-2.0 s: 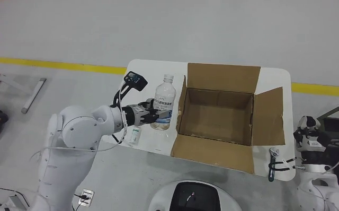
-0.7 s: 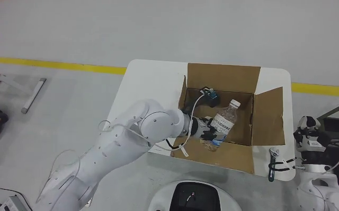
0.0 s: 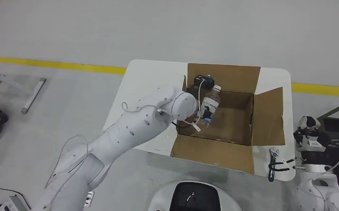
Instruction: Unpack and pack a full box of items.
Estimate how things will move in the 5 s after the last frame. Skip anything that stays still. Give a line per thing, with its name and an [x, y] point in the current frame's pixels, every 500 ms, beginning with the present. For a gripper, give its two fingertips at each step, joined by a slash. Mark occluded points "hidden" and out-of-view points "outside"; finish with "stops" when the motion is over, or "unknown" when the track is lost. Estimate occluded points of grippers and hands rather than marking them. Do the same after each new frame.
clear plastic bottle: [210, 107] [211, 111] [210, 113] [203, 113] [207, 117] [210, 121] stops
open cardboard box: [222, 117] [222, 117] [222, 117] [218, 116] [215, 117] stops
left gripper: [212, 116]/[207, 110] [214, 117]/[209, 111] [213, 118]/[208, 113] [205, 115]/[200, 111] [210, 112]/[199, 110] [215, 109]/[197, 108] [222, 100]/[202, 99] [197, 80]/[182, 83] [180, 82]/[166, 85] [180, 85]/[166, 87] [180, 85]/[166, 88]
right gripper: [302, 119]/[307, 119] [302, 119]/[307, 119] [302, 119]/[307, 119] [302, 119]/[307, 119] [302, 119]/[307, 119] [302, 119]/[307, 119] [295, 95]/[300, 95] [238, 107]/[243, 107] [261, 117]/[267, 118] [267, 120]/[281, 125] [264, 120]/[279, 126]

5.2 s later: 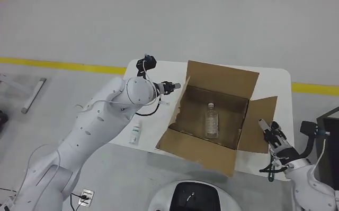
clear plastic bottle: [211, 121] [215, 120] [216, 120] [217, 120] stops
open cardboard box: [213, 117] [218, 116] [220, 116] stops
left gripper: [180, 85]/[166, 88] [180, 85]/[166, 88] [180, 85]/[166, 88] [178, 88]/[164, 90] [168, 99]/[155, 100] [161, 110]/[148, 109] [155, 116]/[142, 115] [148, 124]/[135, 122] [146, 128]/[132, 125] [146, 131]/[132, 128] [145, 134]/[131, 131]
right gripper: [260, 120]/[274, 124] [273, 116]/[281, 117] [283, 109]/[296, 114] [295, 104]/[312, 111] [319, 106]/[335, 111] [320, 109]/[325, 110] stops

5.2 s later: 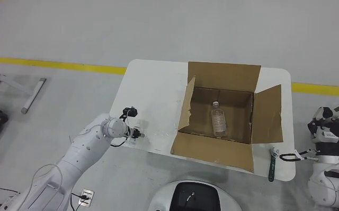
small white spray bottle: [136, 133] [136, 132] [136, 117] [138, 107] [143, 99] [163, 96] [190, 105] [200, 107] [224, 117] [229, 118] [223, 111]
left gripper: [145, 136]/[130, 132] [141, 134]/[133, 132] [139, 120]/[133, 117] [142, 111]/[136, 108] [148, 104]/[140, 100] [168, 102]/[160, 97] [195, 111]/[186, 104] [204, 114]/[196, 106] [227, 124]/[219, 115] [231, 121]/[224, 115] [226, 114]/[219, 109]

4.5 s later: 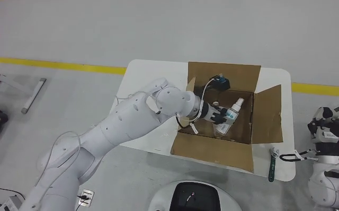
clear plastic bottle: [219, 119] [219, 119] [219, 119] [219, 119] [219, 119] [218, 119] [216, 120] [216, 120] [216, 120] [216, 120] [210, 119]
small white spray bottle: [229, 118] [223, 111] [221, 111] [212, 113] [206, 116] [202, 117] [195, 120] [190, 122] stops
left gripper: [231, 121]/[224, 115] [226, 114]/[219, 109] [223, 114]/[217, 109] [215, 114]/[209, 111] [209, 115]/[204, 113] [207, 115]/[201, 113] [216, 111]/[201, 109] [222, 103]/[203, 101] [216, 88]/[198, 89] [202, 95]/[185, 95] [196, 96]/[181, 96]
right gripper: [320, 109]/[325, 110] [320, 109]/[325, 110] [320, 109]/[325, 110] [320, 109]/[325, 110] [320, 109]/[325, 110] [320, 109]/[325, 110] [320, 109]/[325, 110] [314, 107]/[320, 108] [283, 106]/[297, 107] [257, 118]/[286, 116] [268, 117]/[283, 117]

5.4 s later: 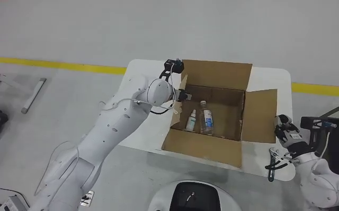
small white spray bottle: [191, 121] [191, 122] [195, 126] [198, 127] stops
left gripper: [192, 97]/[177, 97] [182, 98]/[178, 98] [176, 100]/[173, 99] [177, 100]/[169, 100] [188, 95]/[173, 96] [190, 91]/[176, 93] stops
right gripper: [276, 117]/[281, 118] [277, 117]/[282, 117] [279, 115]/[284, 116] [277, 114]/[291, 115] [284, 113]/[309, 113] [300, 120]/[317, 112] [300, 142]/[316, 135] [302, 157]/[319, 152] [298, 156]/[315, 151] [283, 161]/[297, 155] [276, 162]/[290, 156]

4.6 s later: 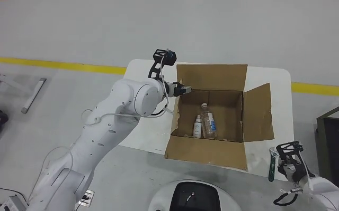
green-handled adjustable wrench: [273, 164] [273, 164] [273, 164] [273, 164] [273, 164] [273, 164] [273, 164] [273, 164] [273, 165] [278, 158] [284, 144]
right gripper: [280, 162]/[293, 156] [275, 162]/[289, 156] [275, 162]/[287, 159] [272, 163]/[285, 162] [269, 165]/[281, 164] [268, 166]/[279, 166] [268, 167]/[278, 167] [269, 167]/[277, 167] [270, 167]/[276, 166] [275, 162]/[281, 161] [281, 151]/[287, 149]

